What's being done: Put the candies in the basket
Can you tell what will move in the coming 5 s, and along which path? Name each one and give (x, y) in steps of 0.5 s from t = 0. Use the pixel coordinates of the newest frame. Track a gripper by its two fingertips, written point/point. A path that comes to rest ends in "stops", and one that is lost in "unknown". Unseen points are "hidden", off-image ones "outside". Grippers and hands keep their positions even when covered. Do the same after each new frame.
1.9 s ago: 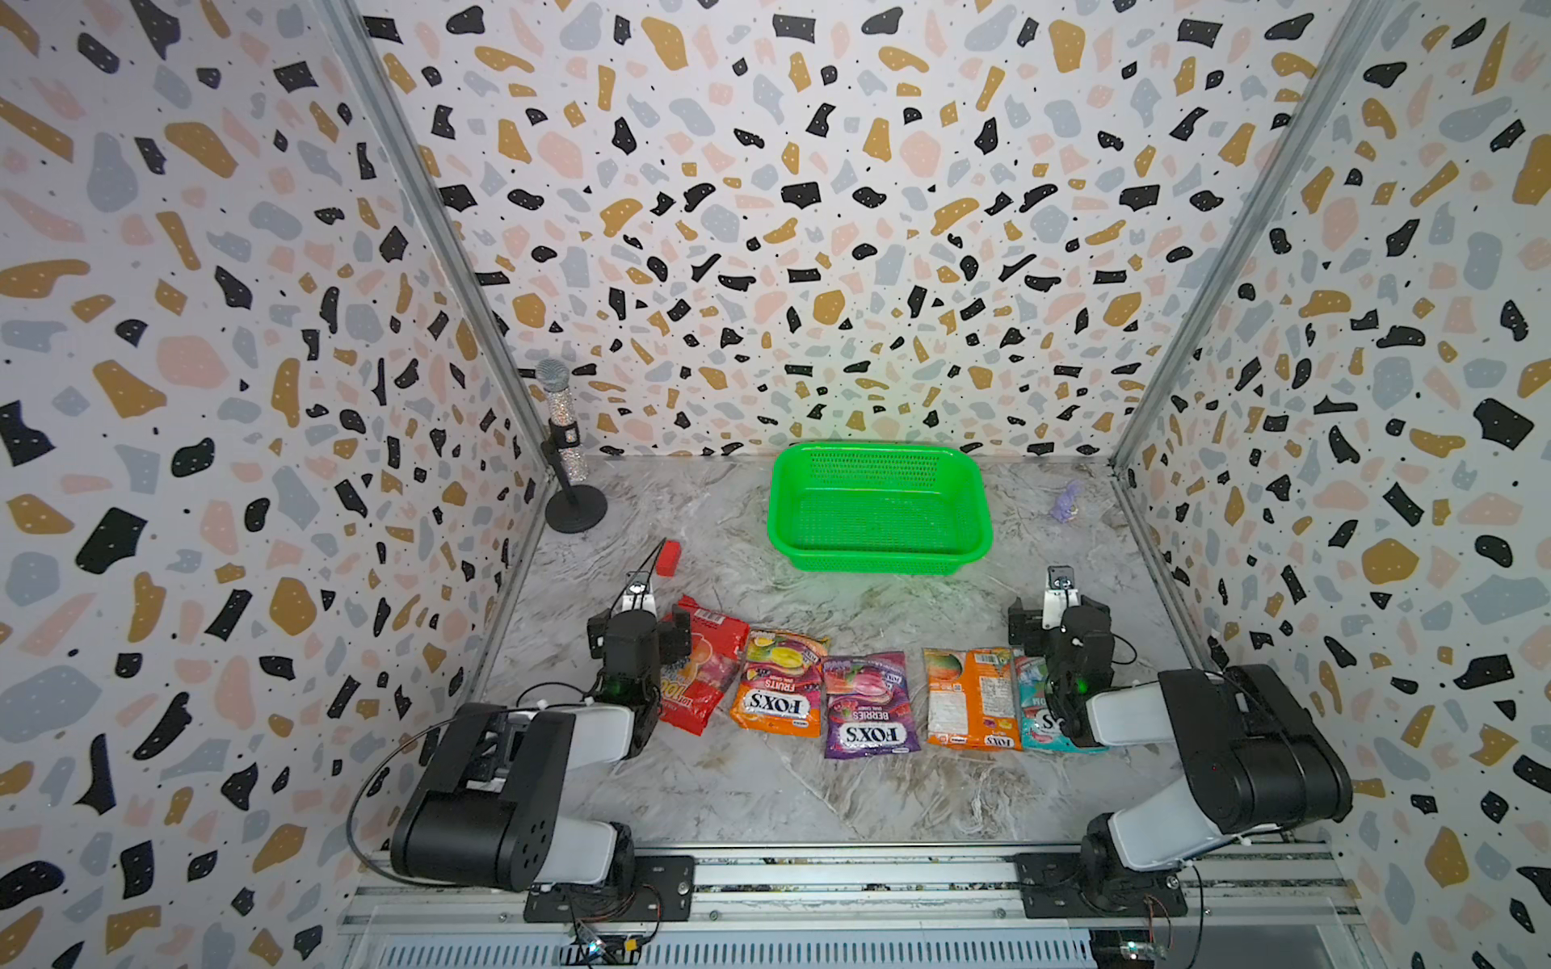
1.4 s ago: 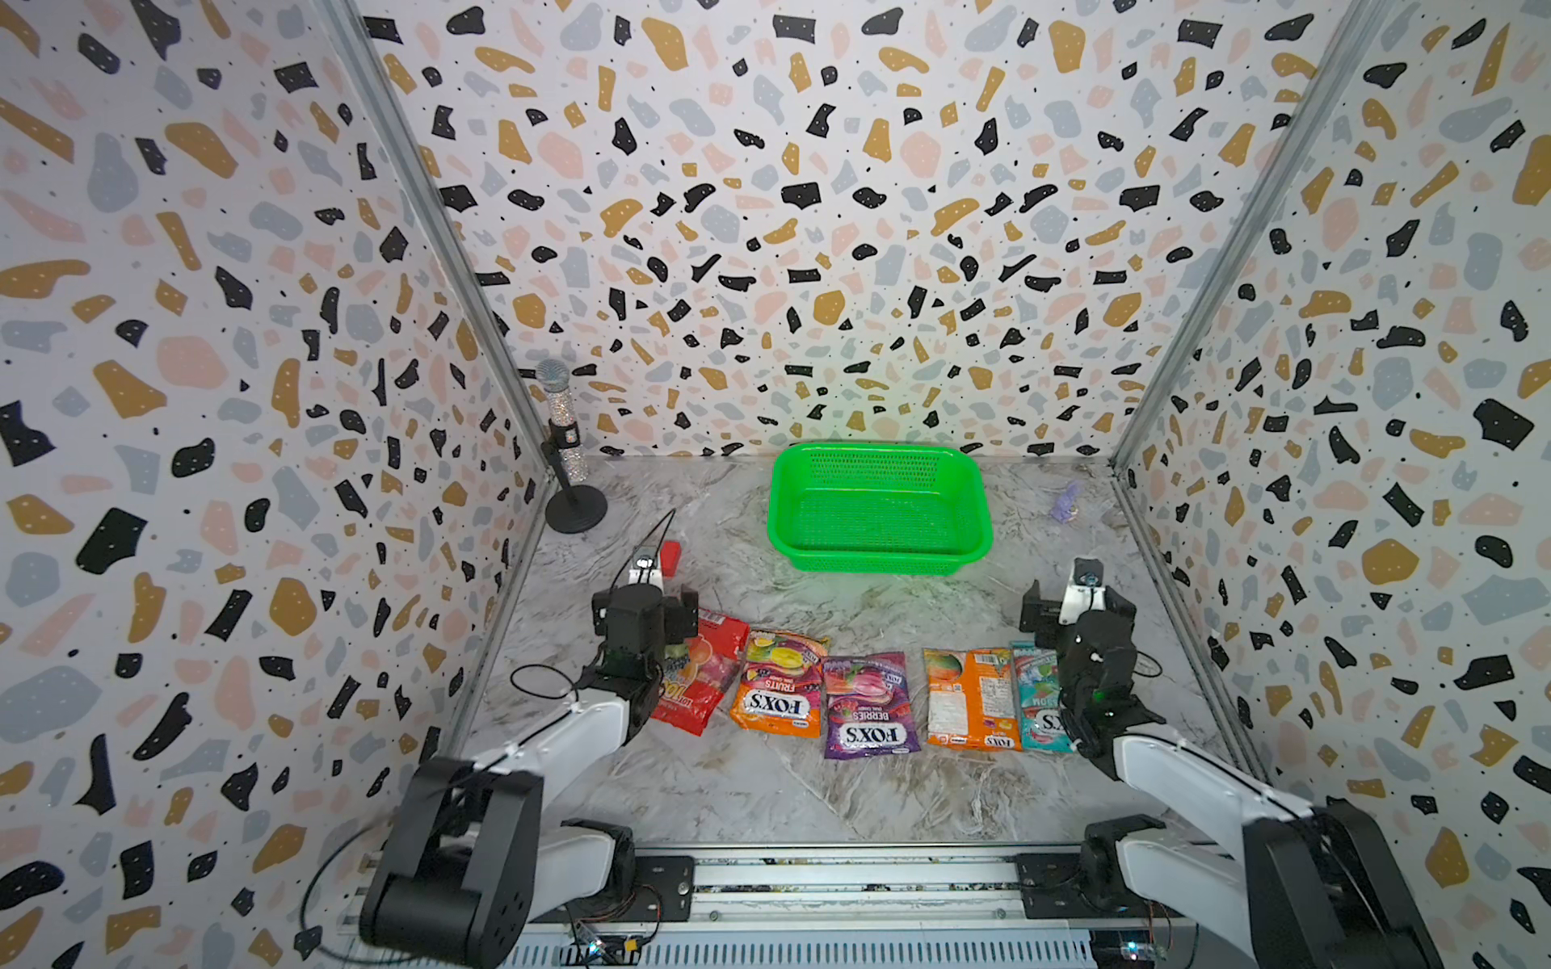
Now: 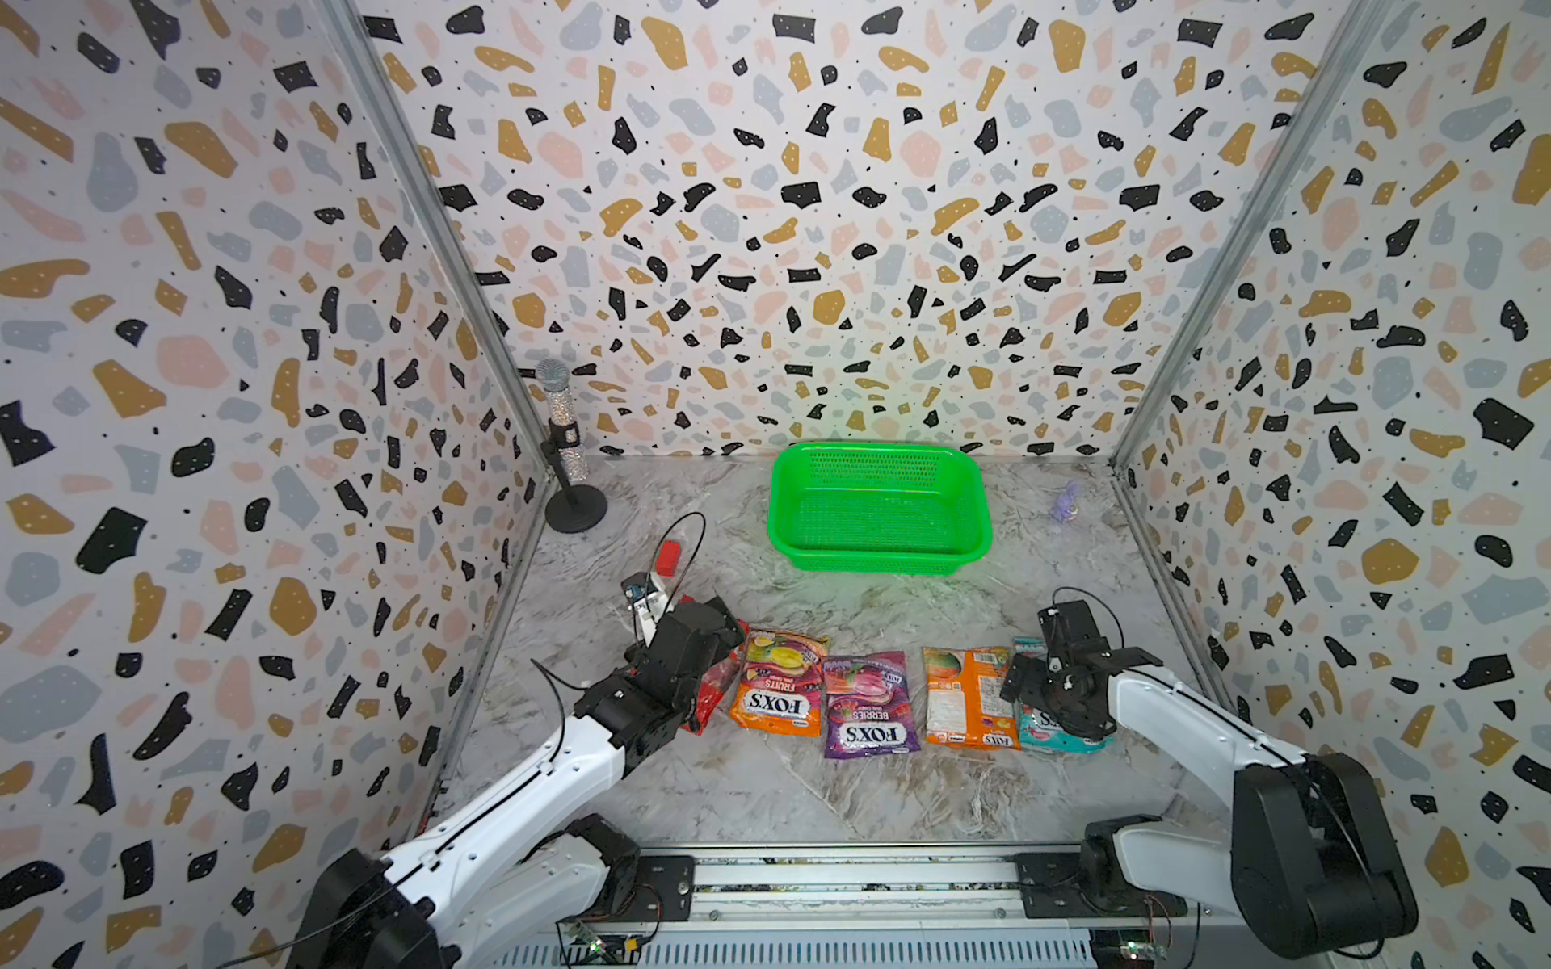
teal Fox's candy bag: (1057, 700) (1028, 681) (999, 661) (999, 659) (1011, 656) (981, 562) (900, 489) (844, 506) (836, 525) (837, 534) (839, 545)
orange and white candy bag: (972, 698) (952, 689) (933, 681) stops
robot's left gripper: (668, 633)/(722, 602) (678, 631)/(731, 601) (777, 615)/(830, 615) (765, 606)/(819, 604) (683, 628)/(737, 598) (694, 631)/(747, 605) (701, 628)/(756, 606) stops
robot's right gripper: (1008, 690)/(1065, 720) (960, 656)/(1014, 678) (1014, 653)/(1051, 672) (1020, 658)/(1020, 658) (1033, 643)/(1033, 643) (1001, 548)/(1001, 548) (910, 467)/(910, 467) (845, 491)/(845, 491) (839, 515)/(862, 527) (847, 564)/(870, 567) (900, 545)/(953, 545)

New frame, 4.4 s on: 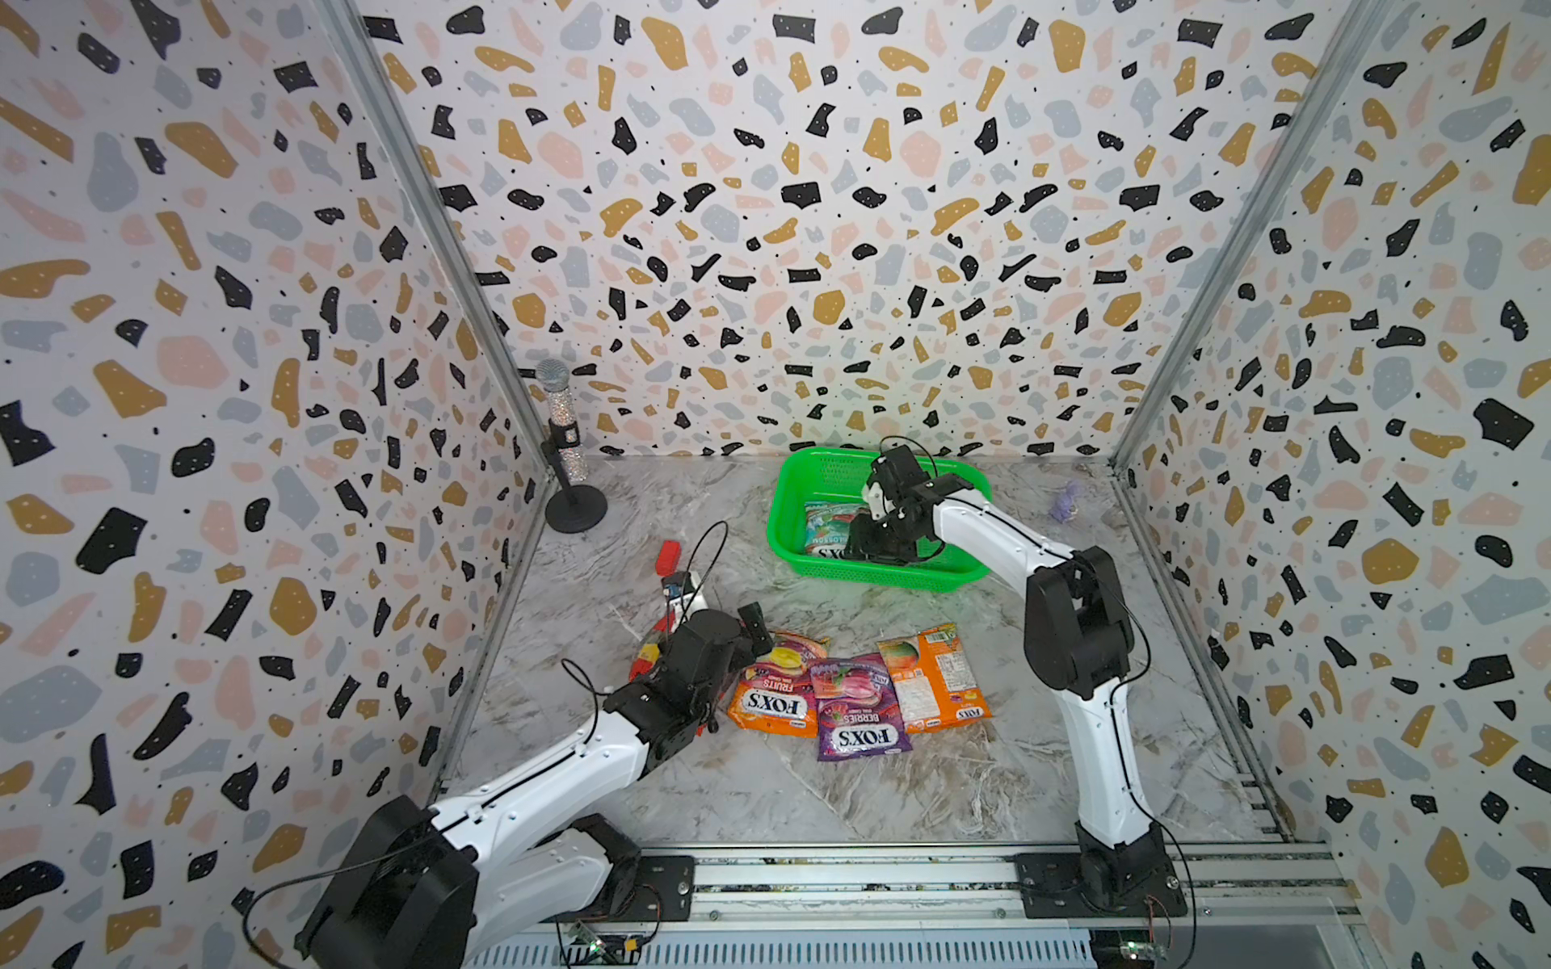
orange and white candy bag: (933, 681) (933, 681) (933, 681) (933, 681) (933, 681) (933, 681) (933, 681) (936, 681) (941, 682) (945, 683) (946, 625)
robot's left gripper: (703, 625)/(758, 605) (705, 622)/(760, 604) (742, 559)/(796, 546) (764, 552)/(801, 541) (782, 565)/(814, 557) (733, 568)/(787, 548) (723, 626)/(781, 610) (697, 625)/(753, 603) (701, 623)/(755, 599) (729, 621)/(784, 607) (734, 623)/(789, 609)
robot's right gripper: (842, 554)/(866, 558) (878, 552)/(915, 552) (994, 597)/(1047, 620) (972, 576)/(1015, 603) (968, 555)/(1004, 581) (981, 595)/(1020, 621) (952, 666)/(993, 679) (949, 672)/(983, 680) (953, 676)/(965, 679) (969, 678)/(969, 678) (965, 646)/(965, 646)

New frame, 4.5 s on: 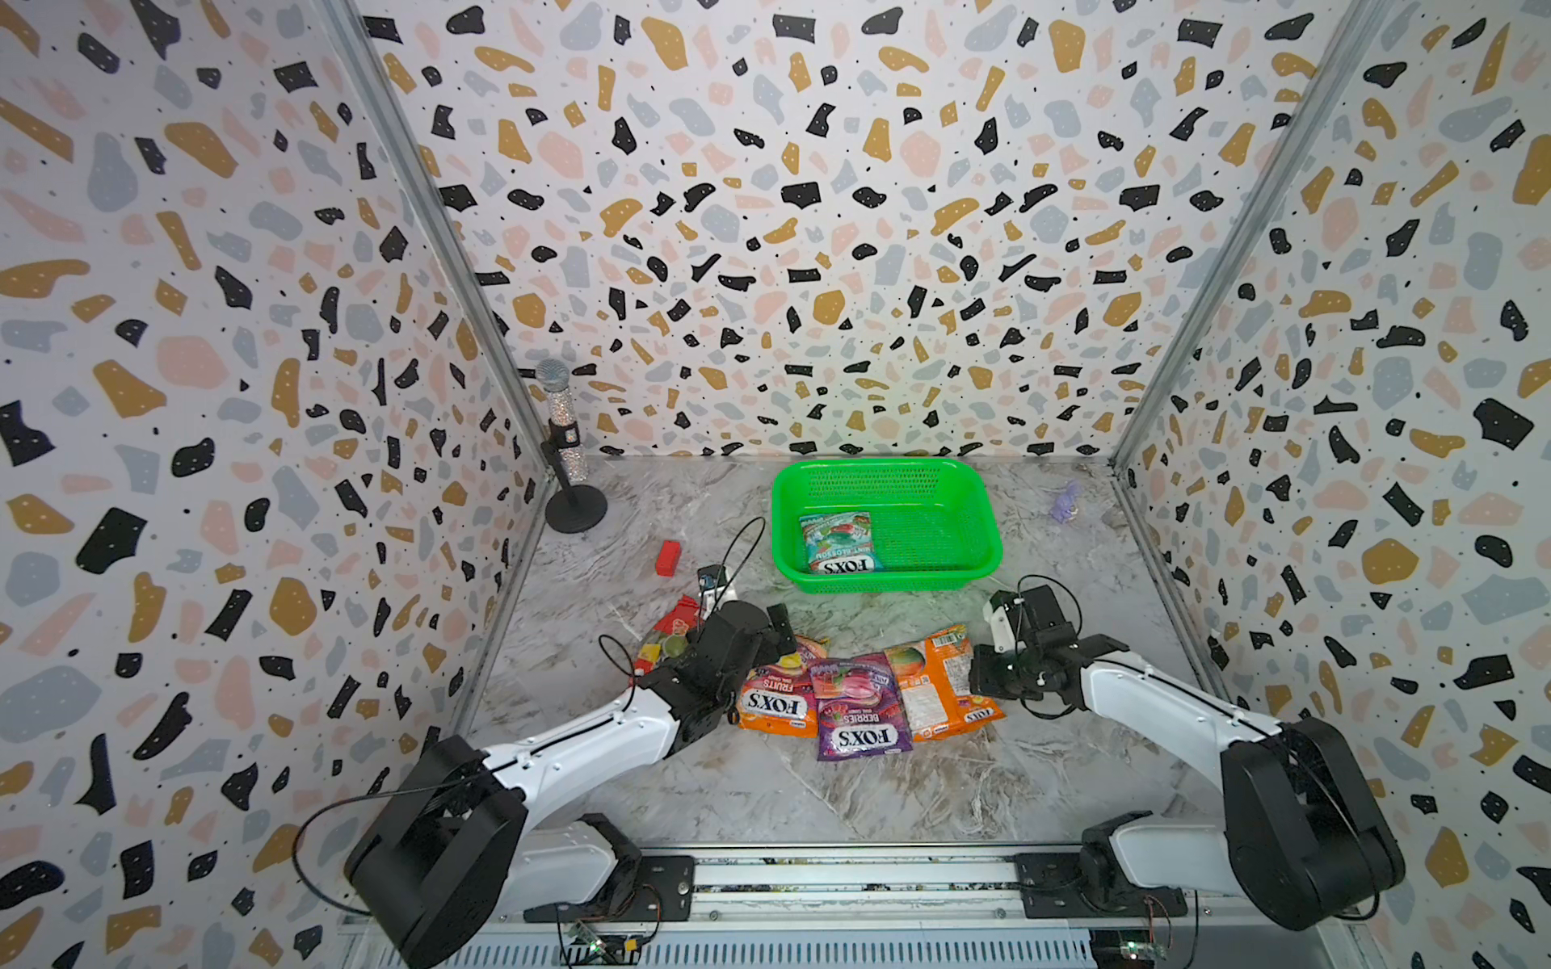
orange and white candy bag: (945, 683) (946, 625) (947, 568) (942, 533) (928, 532) (914, 531) stops
robot's left gripper: (729, 621)/(784, 607) (734, 623)/(789, 609) (721, 615)/(776, 596) (721, 616)/(776, 596) (722, 617)/(776, 597) (719, 617)/(774, 598) (715, 617)/(770, 596) (681, 627)/(734, 596) (649, 643)/(699, 606) (717, 626)/(768, 603) (732, 628)/(783, 609)
robot's right gripper: (969, 678)/(969, 678) (965, 646)/(965, 646) (966, 567)/(966, 567) (947, 501)/(947, 501) (927, 491)/(927, 491) (910, 513)/(910, 513) (922, 517)/(942, 521) (917, 537)/(937, 542) (913, 551)/(934, 556) (924, 662)/(955, 663) (895, 715)/(921, 716)

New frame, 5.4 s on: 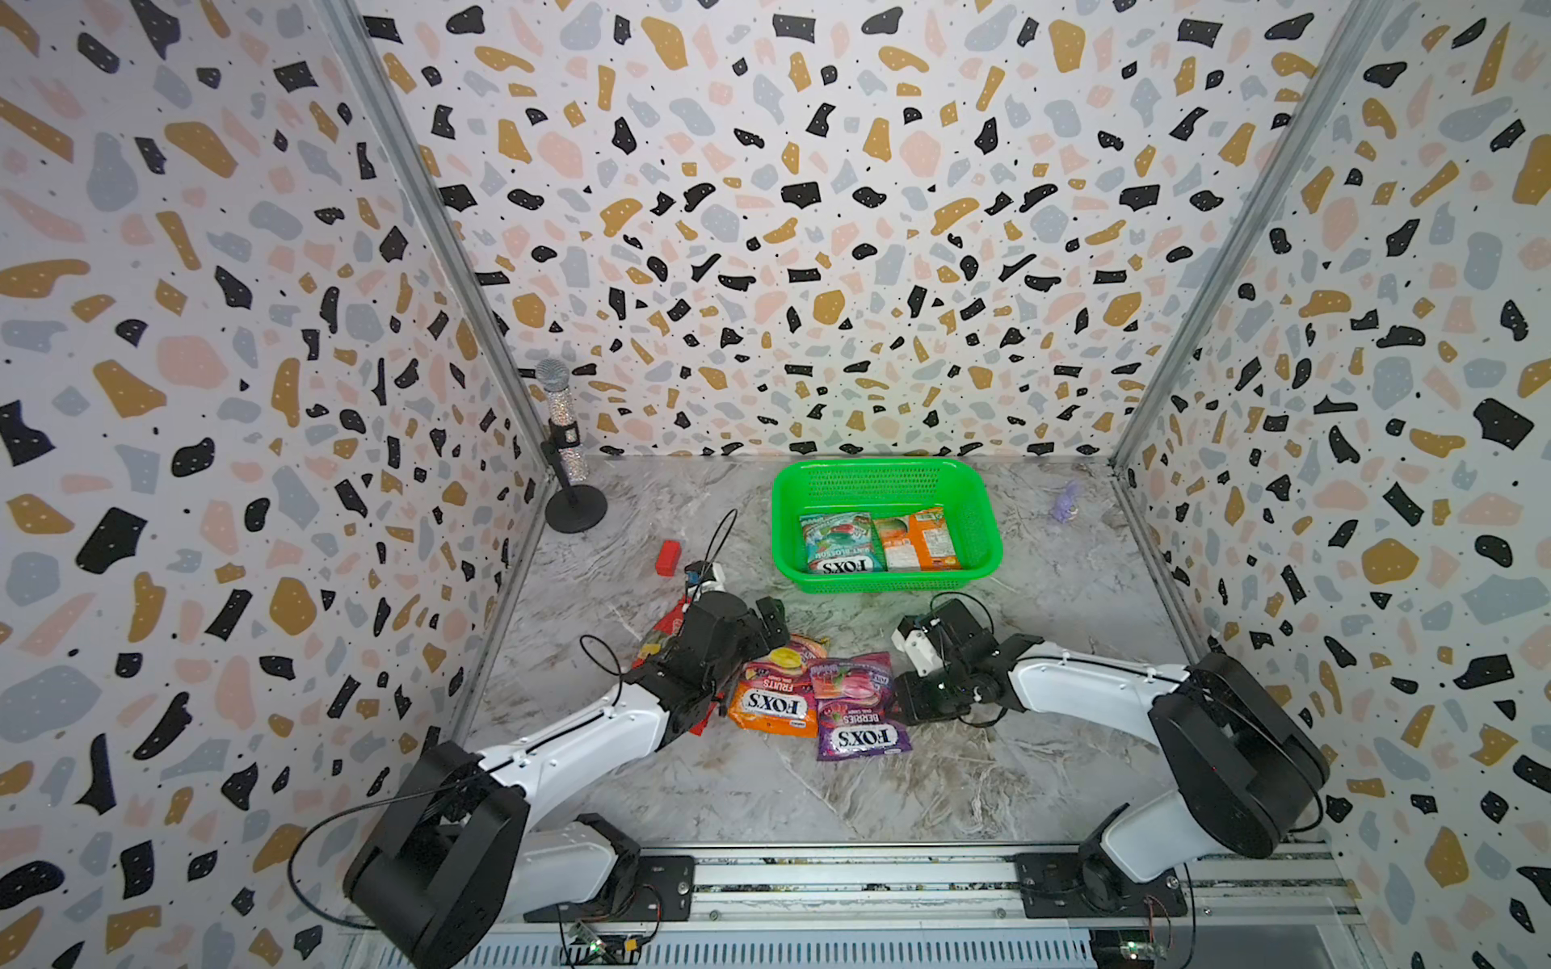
purple Fox's candy bag: (858, 705) (861, 702) (911, 652) (928, 605) (915, 564) (875, 551) (841, 540) stops
robot's left gripper: (729, 622)/(781, 603) (729, 620)/(779, 601) (697, 625)/(746, 595) (689, 632)/(737, 599) (735, 621)/(786, 607) (735, 611)/(788, 610) (724, 602)/(779, 600) (723, 608)/(778, 603) (714, 606)/(770, 597) (689, 610)/(744, 592) (662, 618)/(717, 591)
robot's right gripper: (882, 714)/(901, 713) (886, 705)/(886, 705) (915, 656)/(915, 656) (941, 596)/(941, 596) (940, 533)/(940, 533) (861, 478)/(861, 478) (858, 526)/(858, 526) (856, 530)/(867, 530) (859, 536)/(881, 535) (845, 553)/(874, 553) (860, 548)/(890, 548)

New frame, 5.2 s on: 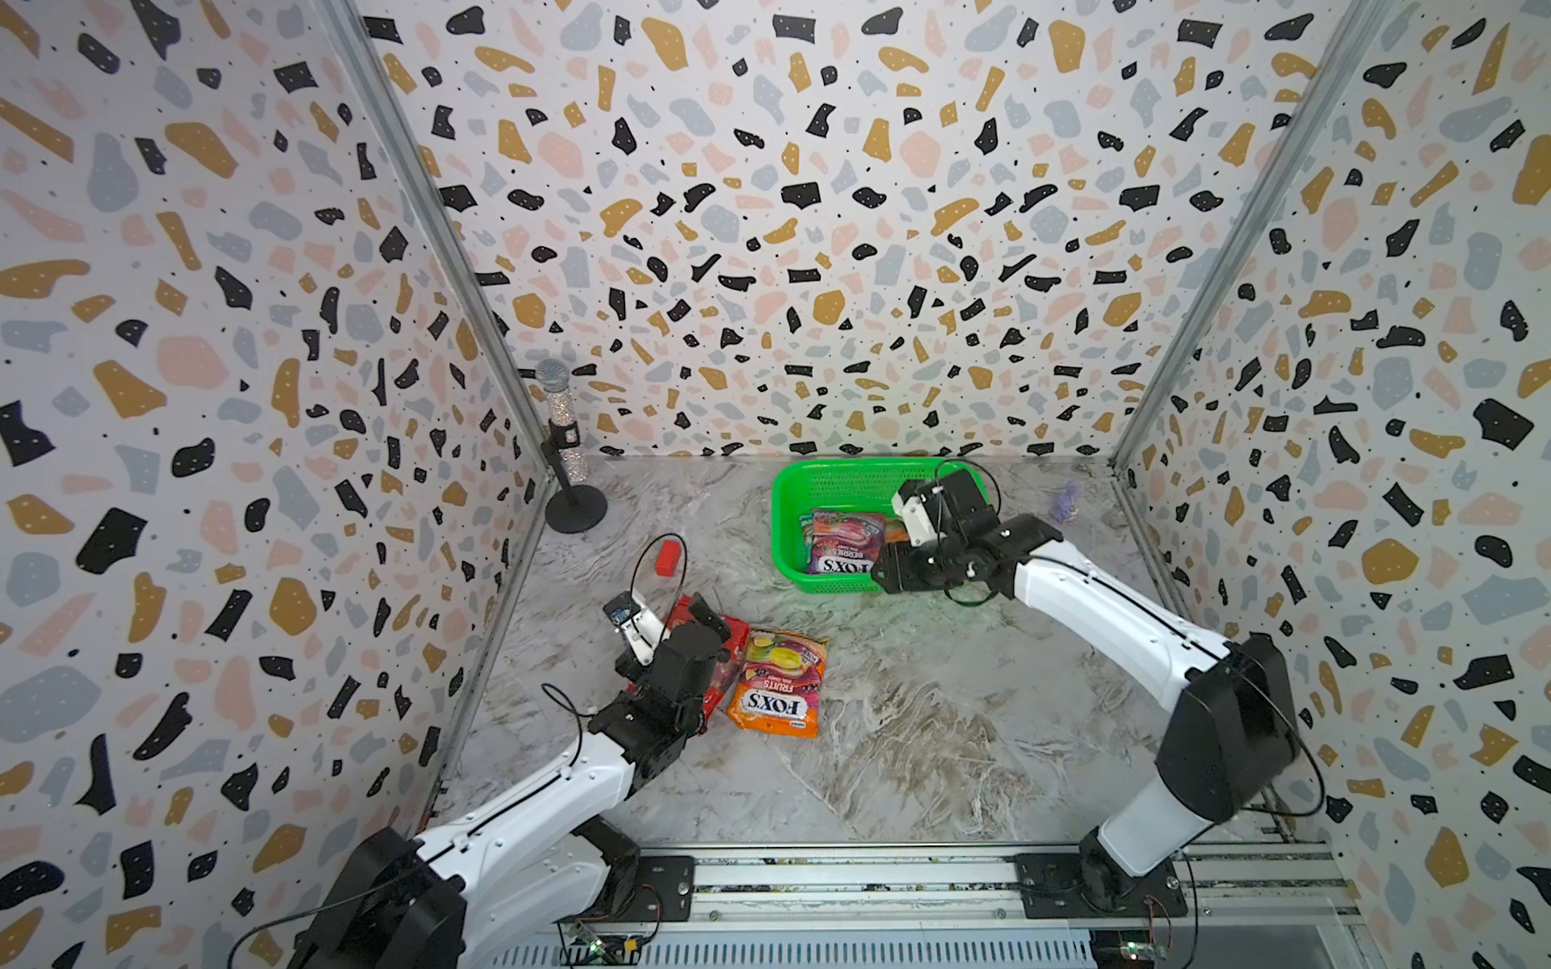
orange Fox's fruits candy bag: (778, 683) (778, 683) (775, 680) (793, 672) (847, 660) (887, 586) (906, 530) (904, 534) (914, 539) stops
robot's left gripper: (648, 631)/(698, 595) (635, 652)/(680, 607) (636, 652)/(681, 607) (655, 633)/(707, 599) (750, 614)/(803, 615) (753, 611)/(805, 609) (743, 607)/(796, 602) (741, 607)/(794, 602) (738, 607)/(791, 601) (691, 612)/(746, 590) (641, 629)/(693, 591)
robot's right gripper: (869, 572)/(899, 572) (834, 677)/(863, 679) (801, 686)/(820, 688) (808, 678)/(808, 678) (855, 646)/(855, 646) (922, 576)/(922, 576) (907, 491)/(907, 491) (922, 525)/(922, 525) (926, 529)/(949, 524) (896, 534)/(919, 535) (897, 558)/(919, 562)

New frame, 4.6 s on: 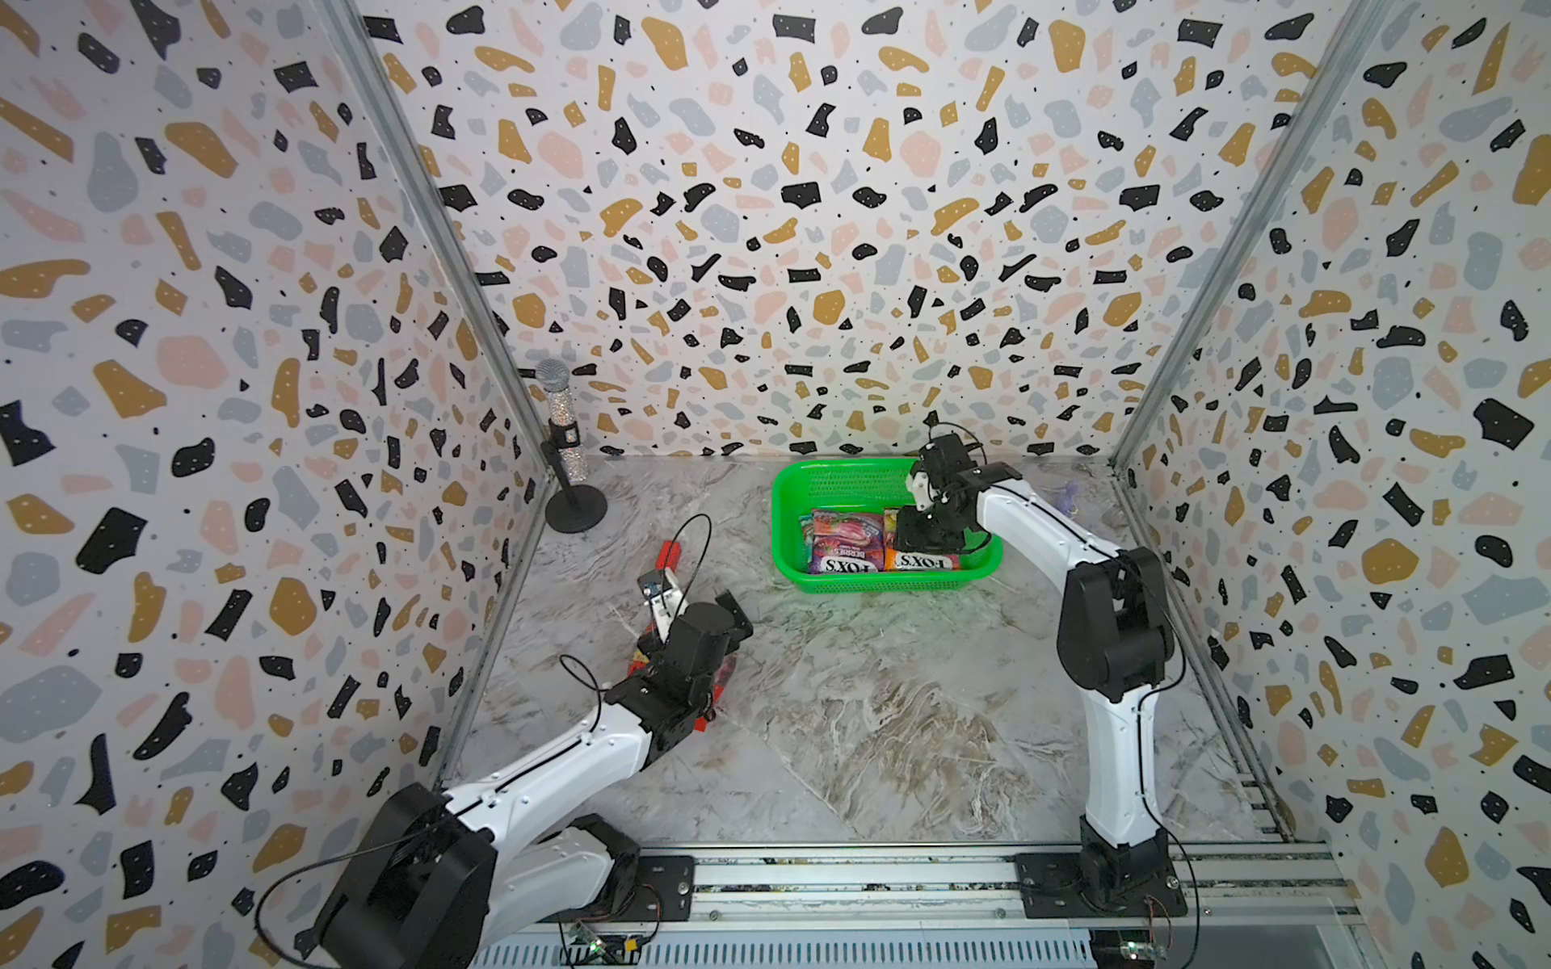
red candy bag: (686, 661) (686, 661) (686, 661) (686, 661) (686, 661) (691, 663) (725, 653) stops
robot's left gripper: (675, 619)/(729, 592) (642, 628)/(695, 592) (656, 623)/(715, 599) (628, 634)/(692, 610) (593, 666)/(654, 632) (625, 663)/(681, 635) (695, 669)/(750, 643) (638, 646)/(689, 604) (671, 622)/(728, 594) (678, 627)/(731, 597) (658, 640)/(704, 601)
robot's right gripper: (894, 543)/(916, 546) (901, 560)/(924, 564) (885, 633)/(907, 629) (872, 637)/(893, 631) (867, 635)/(887, 630) (867, 636)/(887, 631) (866, 636)/(886, 631) (831, 657)/(851, 649) (803, 686)/(827, 674) (778, 644)/(805, 635) (771, 656)/(796, 648)

